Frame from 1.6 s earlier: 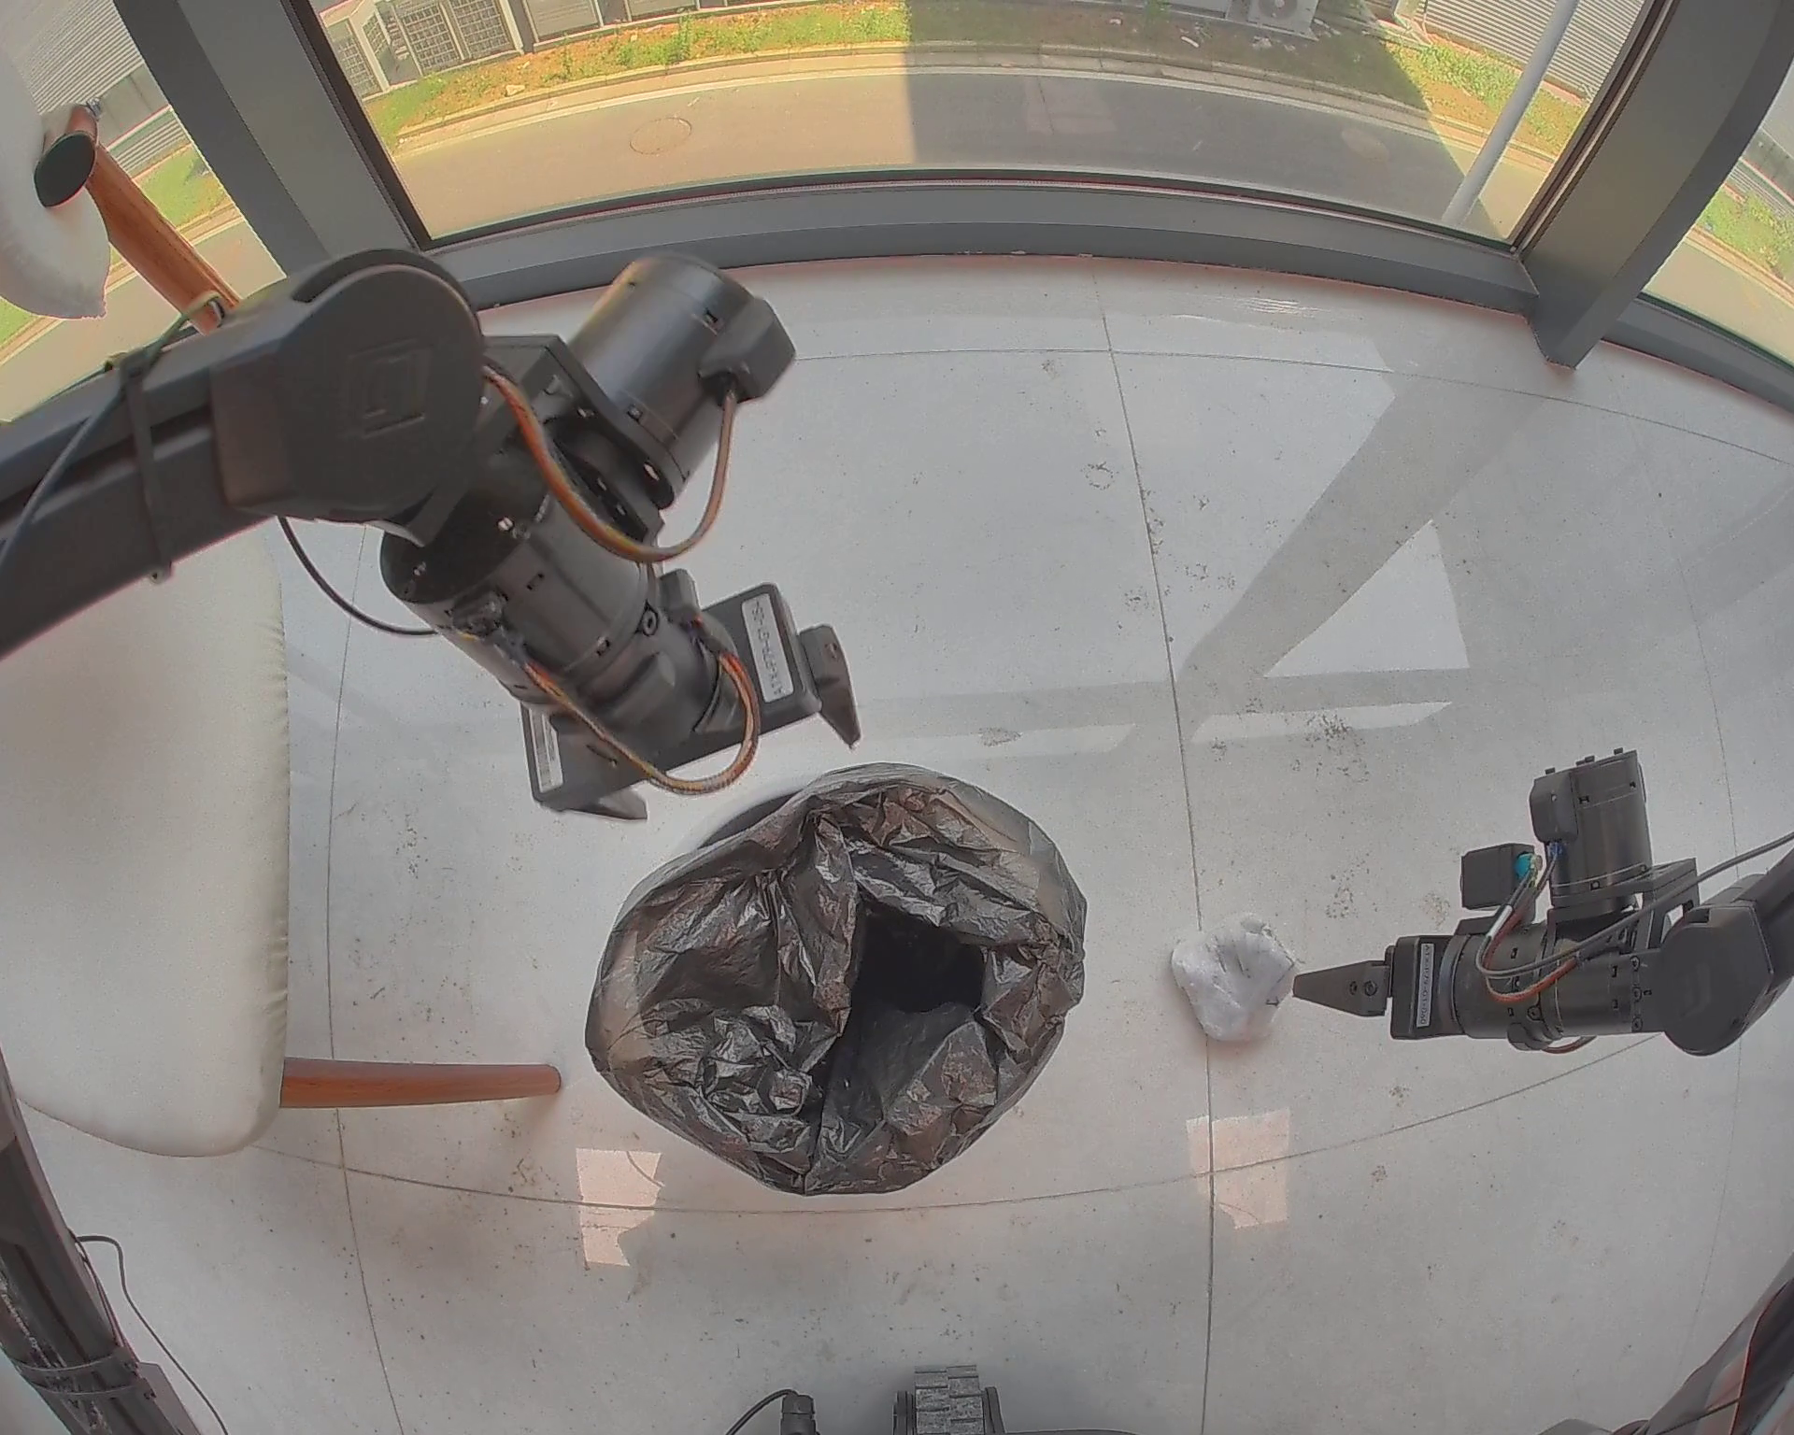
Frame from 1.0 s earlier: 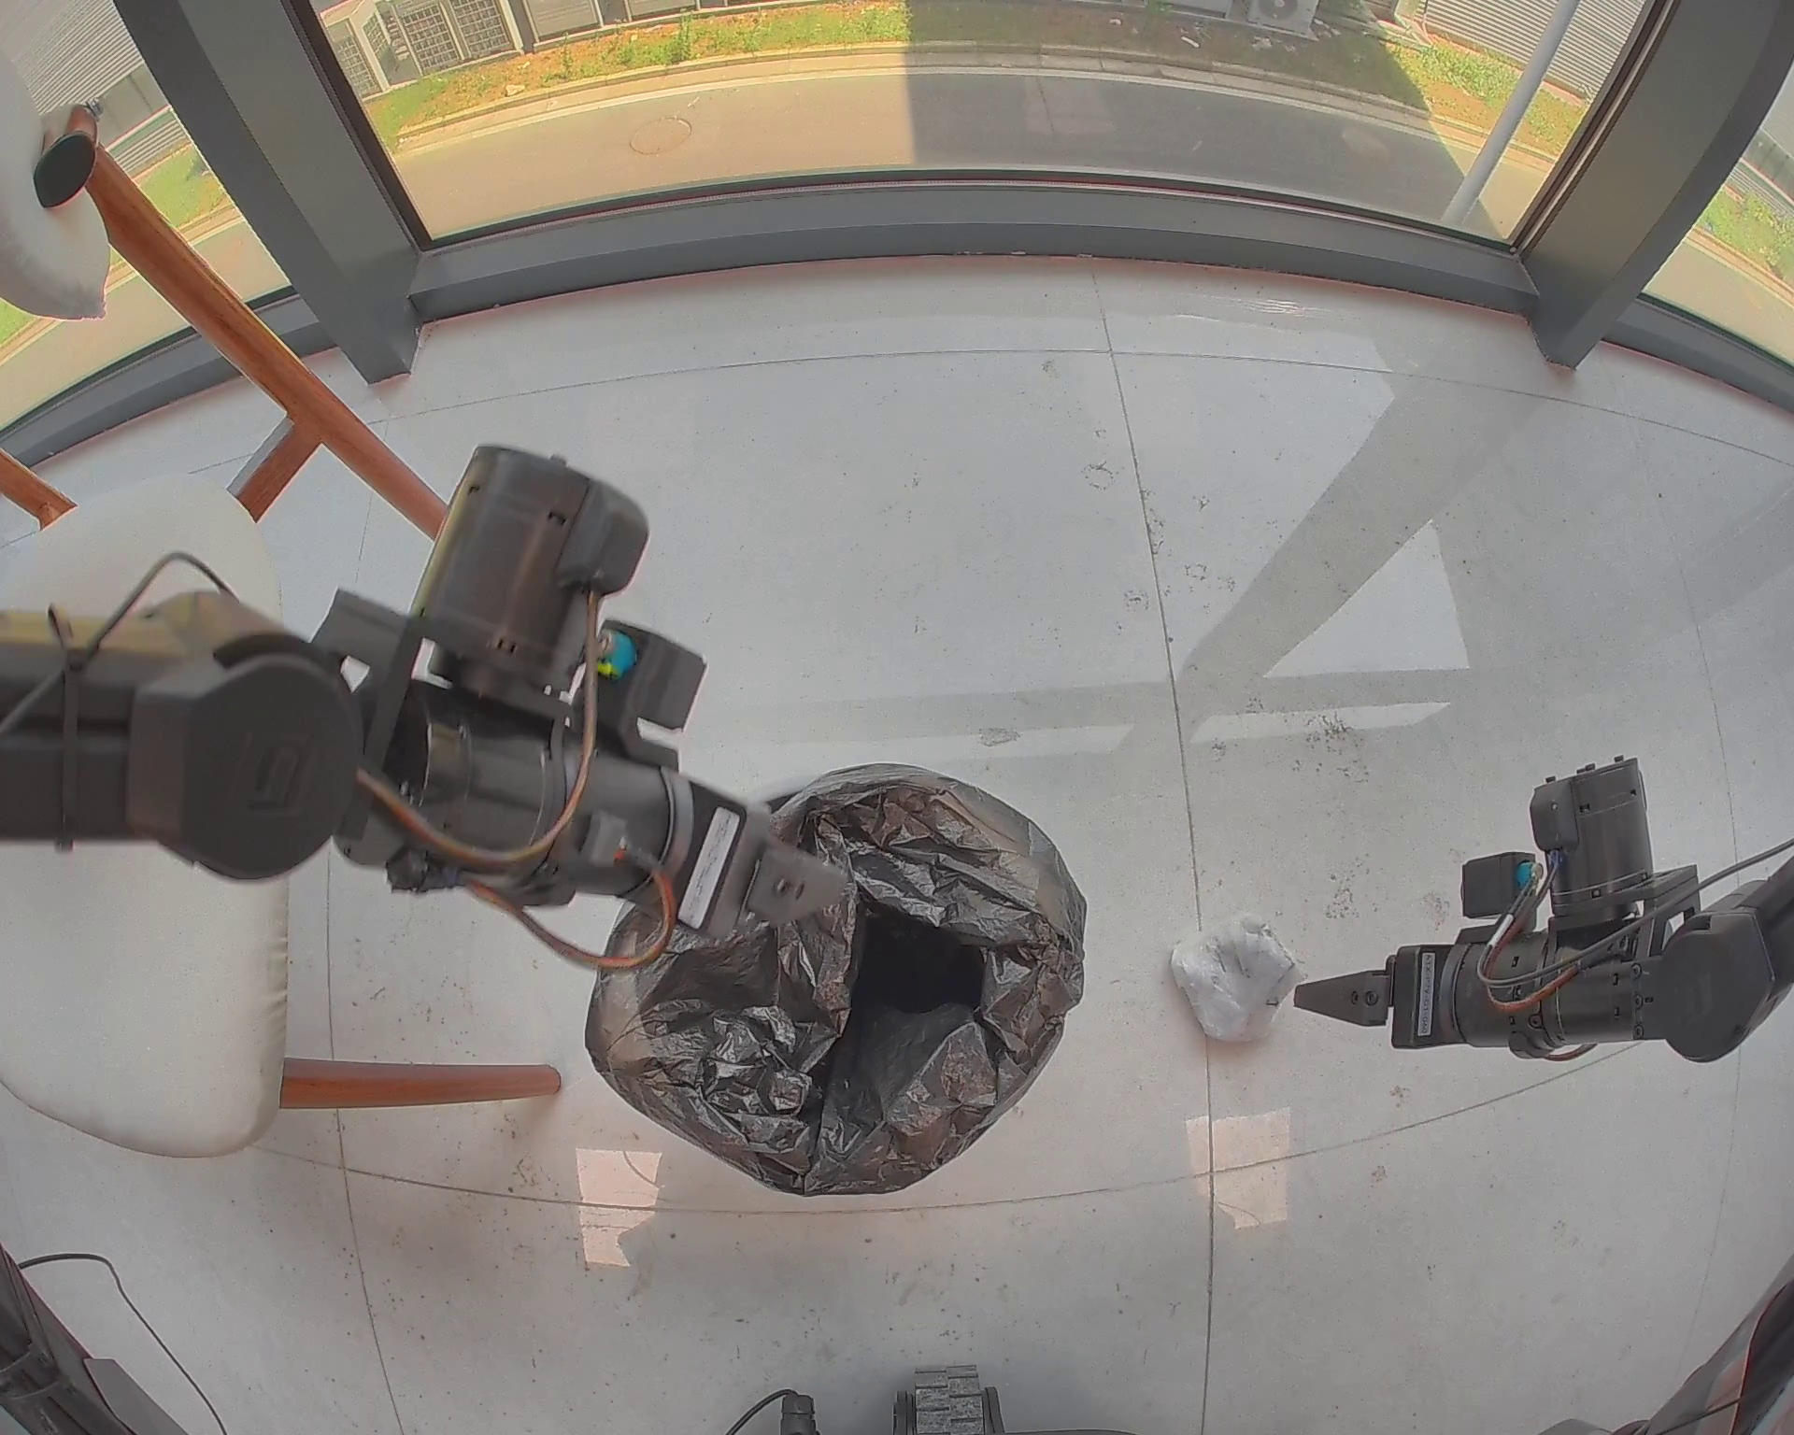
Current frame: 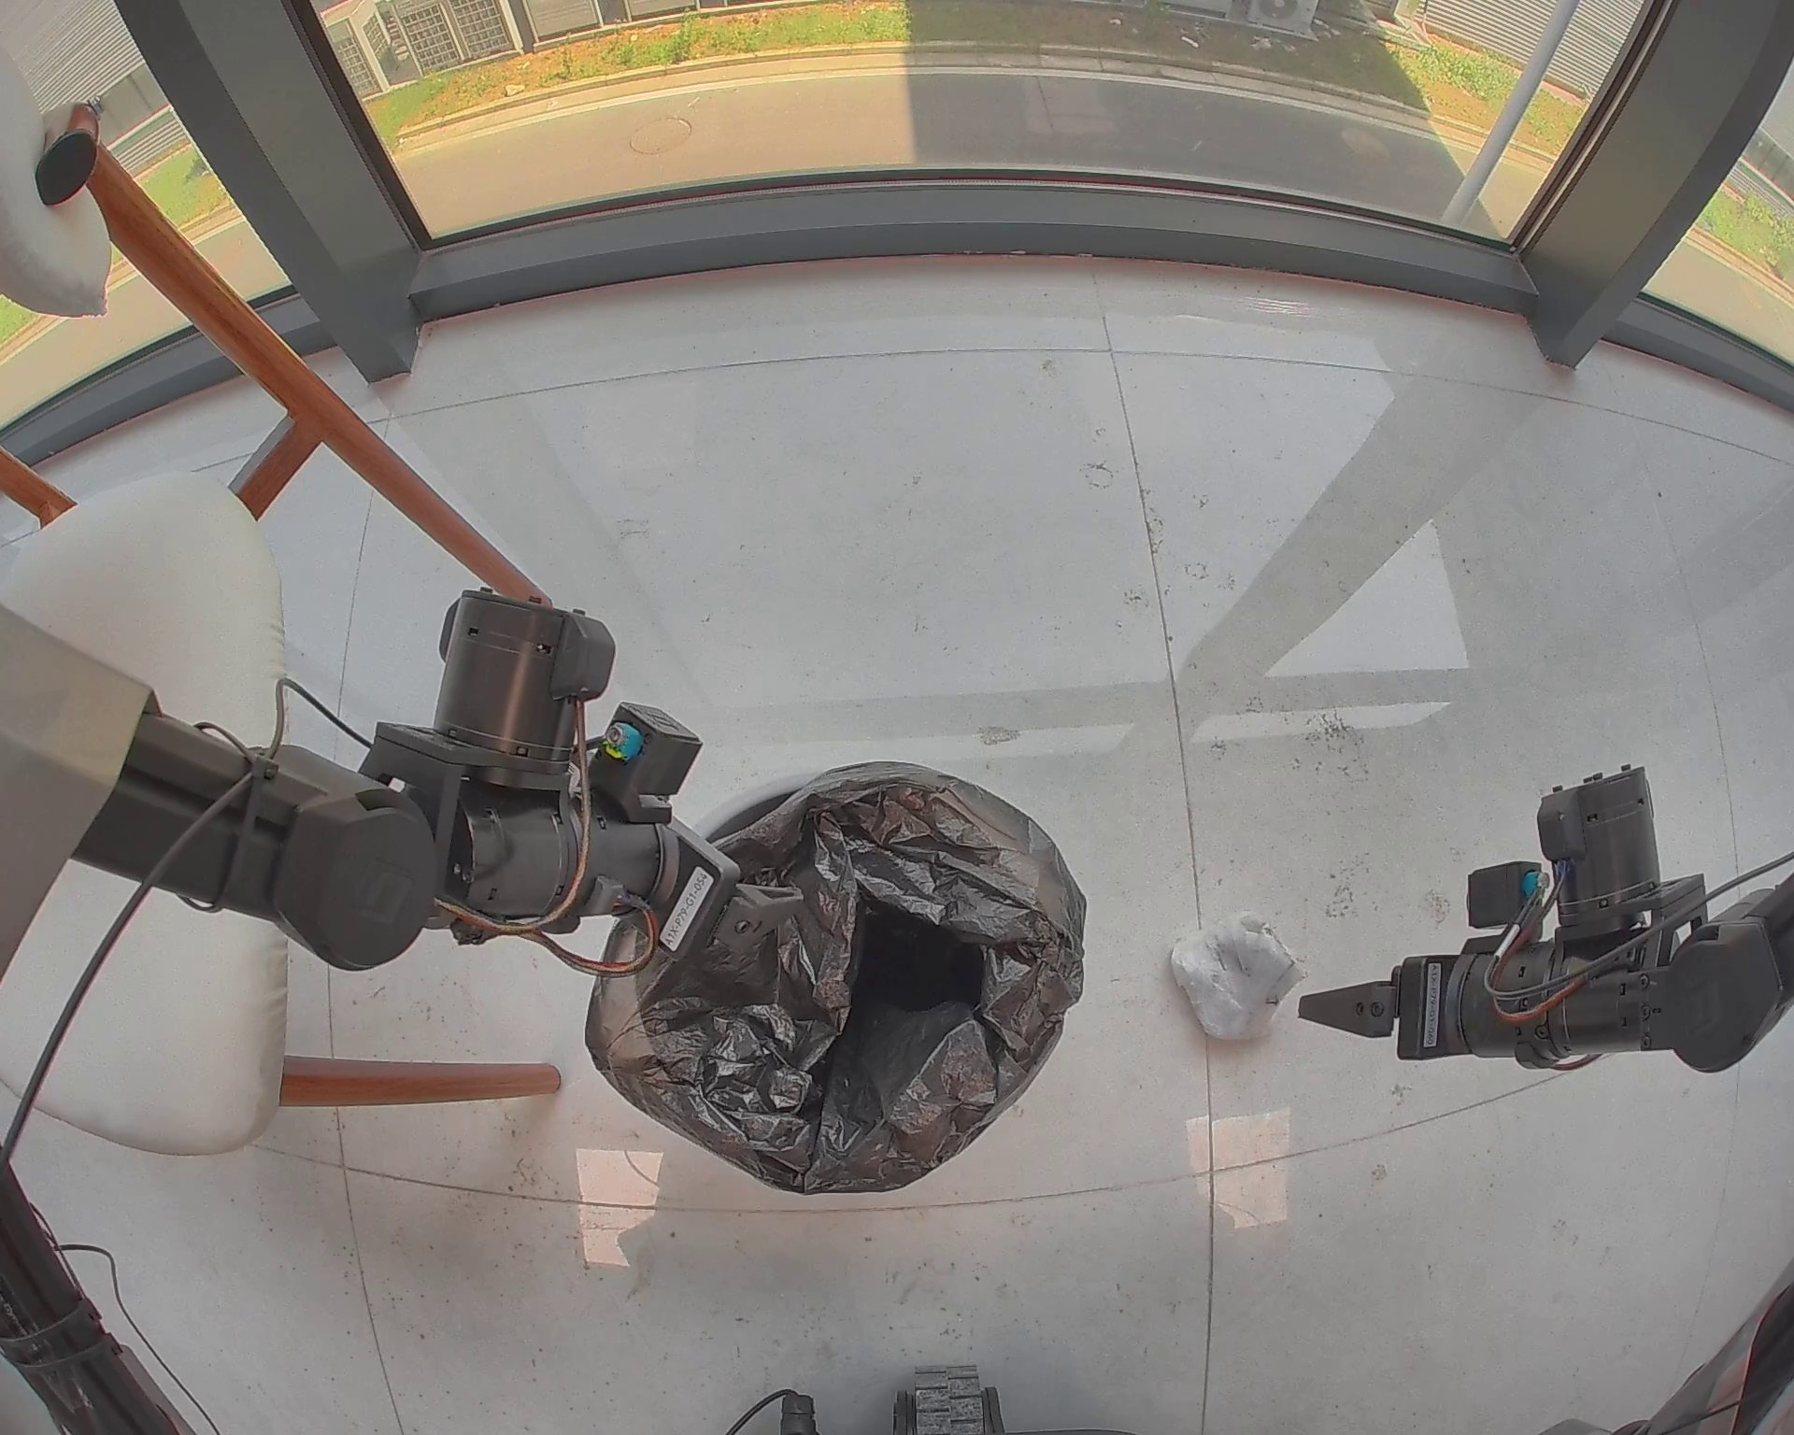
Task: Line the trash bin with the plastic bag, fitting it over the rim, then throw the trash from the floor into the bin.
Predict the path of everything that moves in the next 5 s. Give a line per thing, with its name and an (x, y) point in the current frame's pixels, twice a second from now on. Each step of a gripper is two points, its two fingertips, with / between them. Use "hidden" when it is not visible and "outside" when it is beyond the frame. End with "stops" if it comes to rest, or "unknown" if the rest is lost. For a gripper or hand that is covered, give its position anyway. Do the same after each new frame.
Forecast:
crumpled white trash: (1233, 978) (1233, 978) (1233, 978) (1233, 978) (1233, 978) (1230, 976) (1228, 962) (1231, 893) (1233, 824) (978, 860) (1078, 802)
robot's left gripper: (661, 803)/(785, 896) (737, 858)/(743, 862) (667, 802)/(673, 806) (666, 773)/(677, 778) (596, 672)/(736, 729) (502, 638)/(668, 665) (414, 566)/(592, 577) (384, 546)/(563, 551) (359, 524)/(537, 522) (350, 515)/(527, 509) (336, 529)/(510, 523)
robot's right gripper: (1306, 1016)/(1411, 1011) (1312, 1014)/(1416, 1009) (1310, 1017)/(1415, 1012) (1313, 1021)/(1417, 1015) (1337, 1009)/(1439, 1008) (1317, 971)/(1412, 979) (1224, 969)/(1306, 967) (1255, 955)/(1261, 954) (1287, 803)/(1294, 803) (1054, 832)/(1080, 824) (1036, 677)/(1176, 697)

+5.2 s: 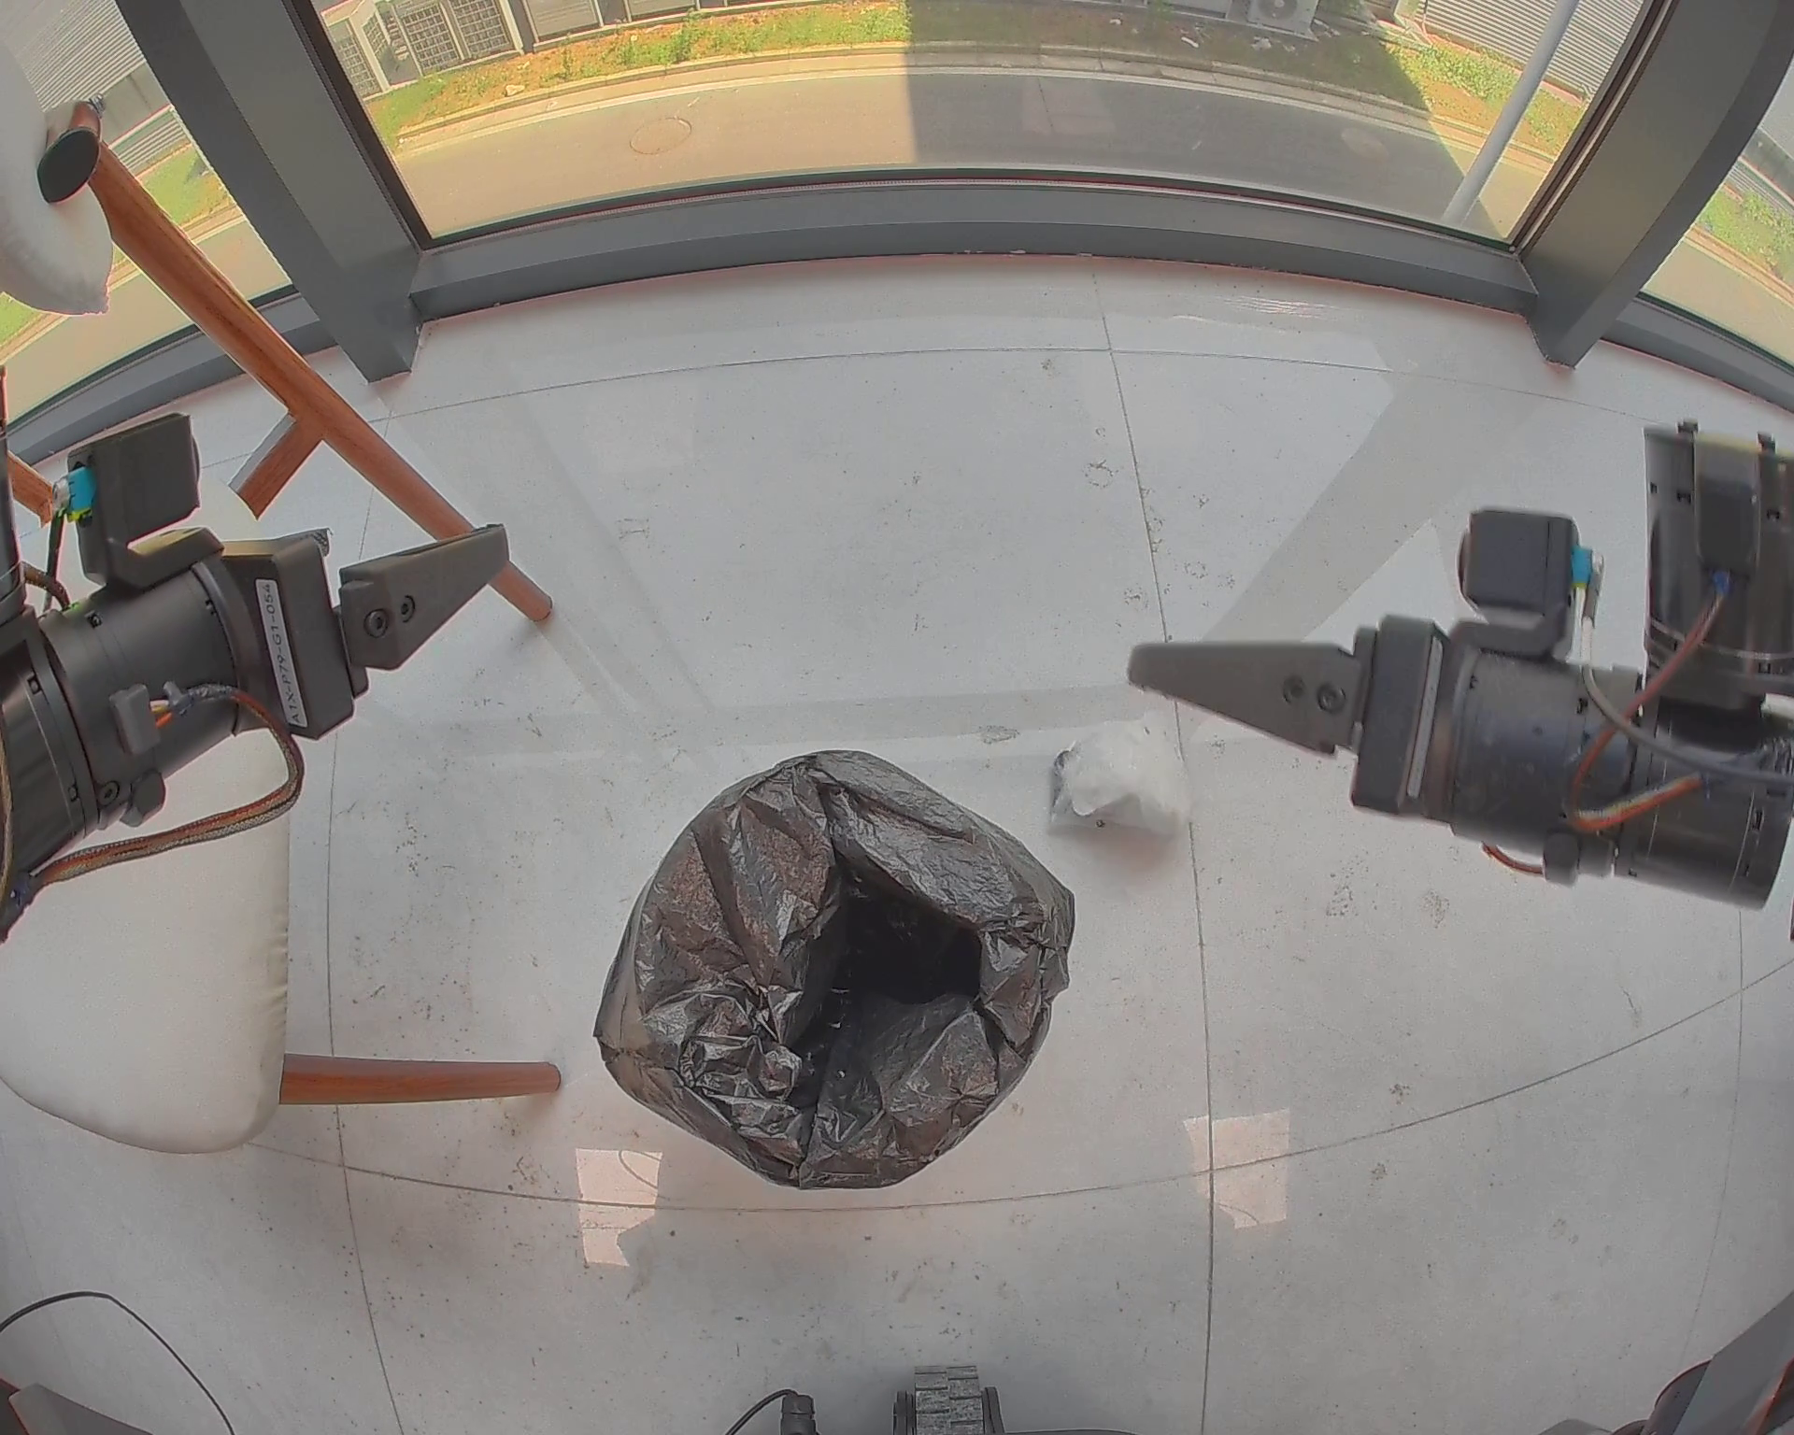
black plastic bag: (838, 970) (838, 970) (835, 989) (838, 1070) (838, 1085) stops
crumpled white trash: (1118, 779) (1124, 779) (1124, 796) (1126, 854) (1123, 866) (1137, 836) (1115, 856) (1001, 1020) (835, 1082) (858, 1043) (858, 1043)
robot's left gripper: (318, 546)/(490, 542) (306, 535)/(475, 530) (283, 521)/(451, 533) (297, 514)/(464, 524) (294, 548)/(461, 570) (274, 536)/(439, 555) (263, 525)/(426, 540) (298, 554)/(463, 591) (347, 653)/(519, 741) (327, 646)/(498, 727) (59, 696)/(180, 663)
robot's right gripper: (1139, 674)/(1264, 713) (1252, 771)/(1368, 771) (1178, 797)/(1284, 784) (1154, 867)/(1252, 851) (1137, 865)/(1189, 854) (1157, 857)/(1172, 854) (1200, 754)/(1217, 754) (1055, 1002)/(1075, 992) (871, 1076)/(912, 1055) (960, 1031)/(1107, 966) (1517, 828)/(1607, 847)

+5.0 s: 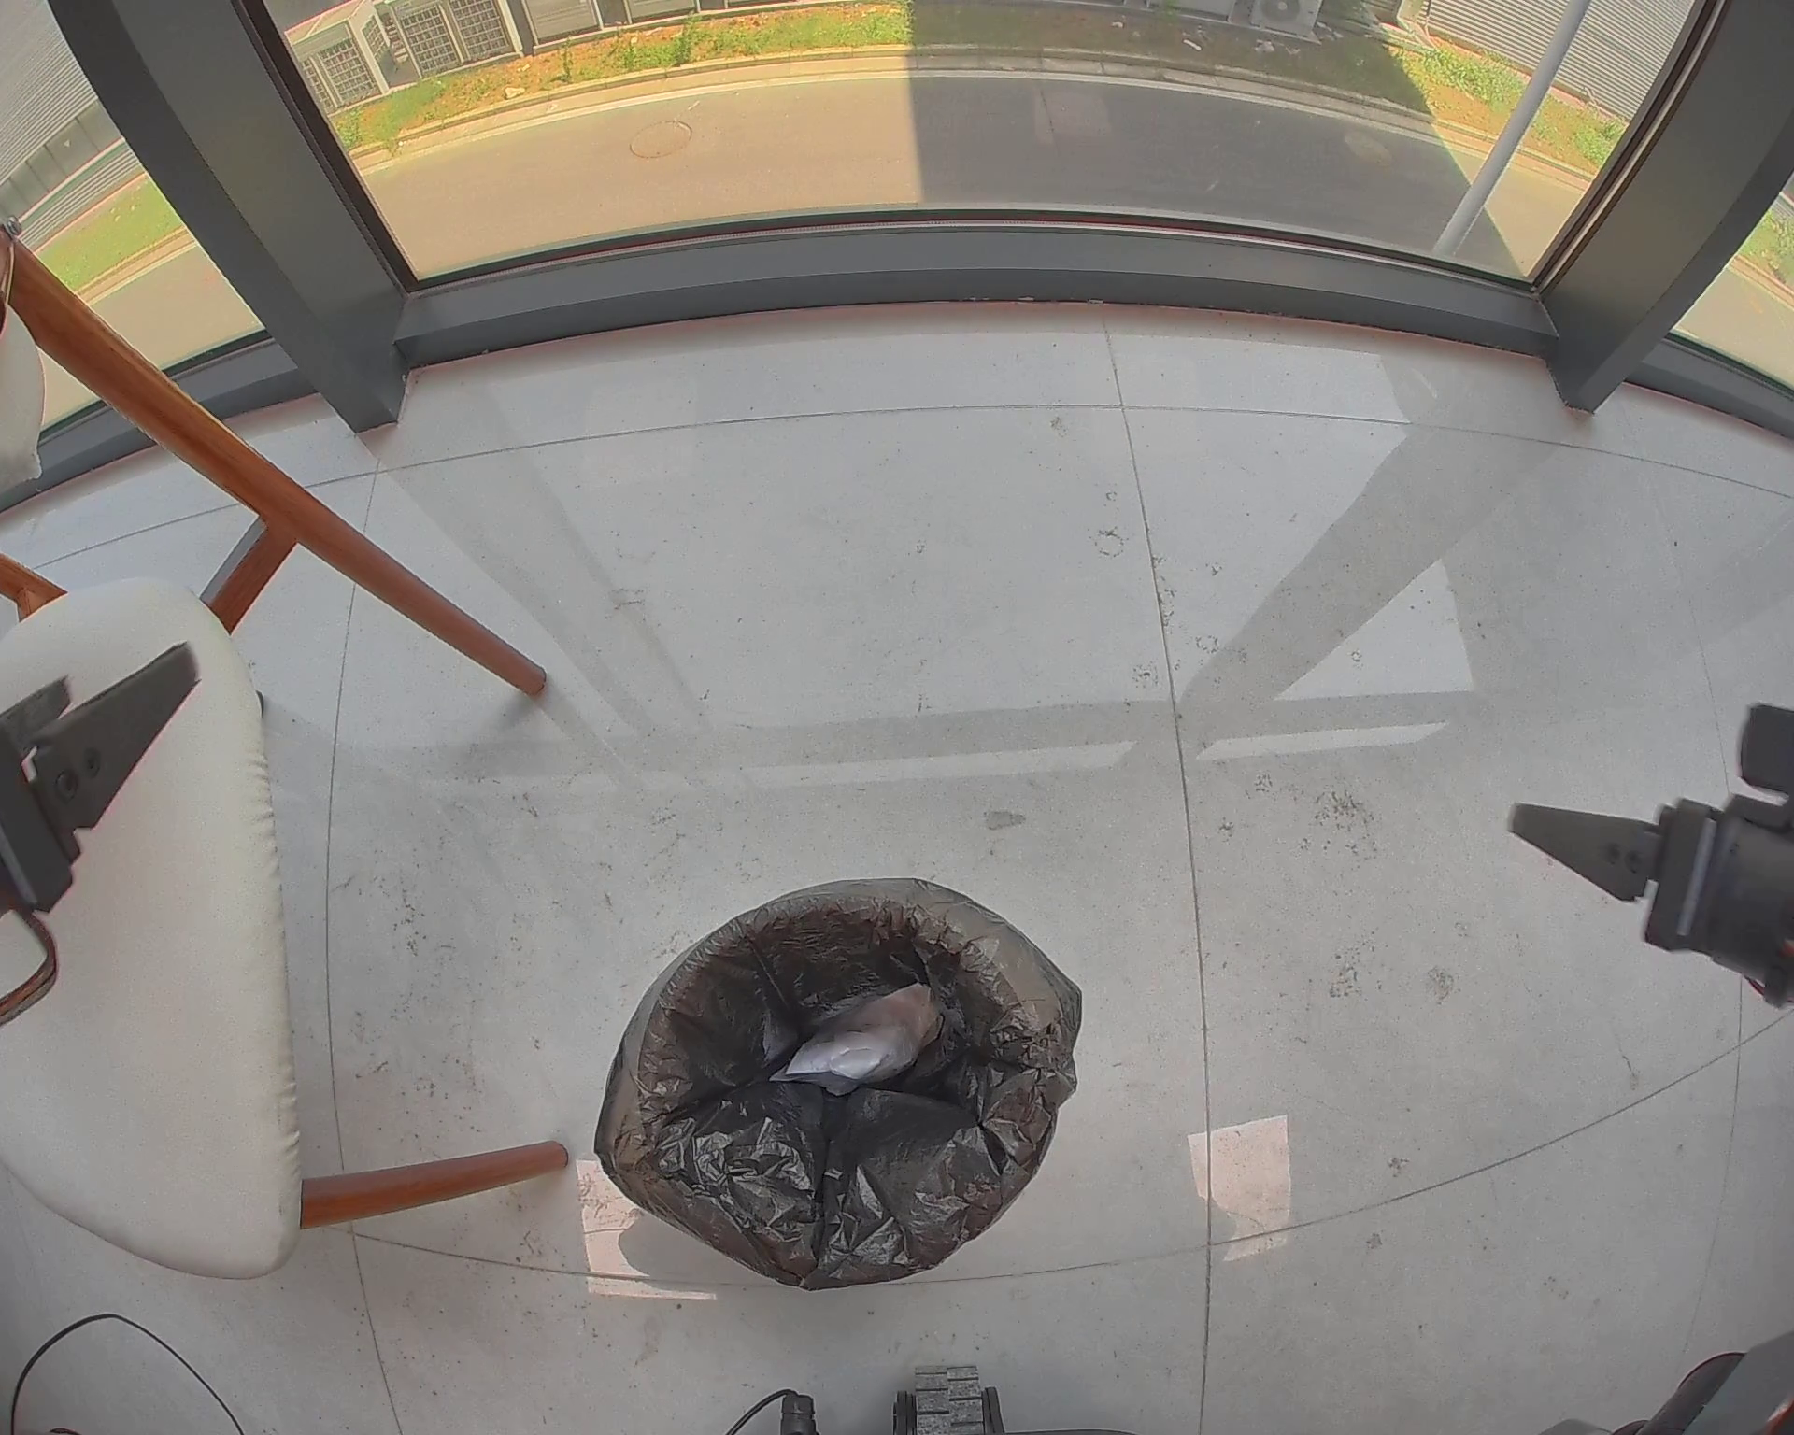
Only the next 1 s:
robot's left gripper: (59, 696)/(180, 663) outside/(88, 1066) (114, 1219)/(240, 1284)
robot's right gripper: (1517, 828)/(1607, 847) (1706, 1088)/(1786, 1039) (1685, 1202)/(1779, 1139)

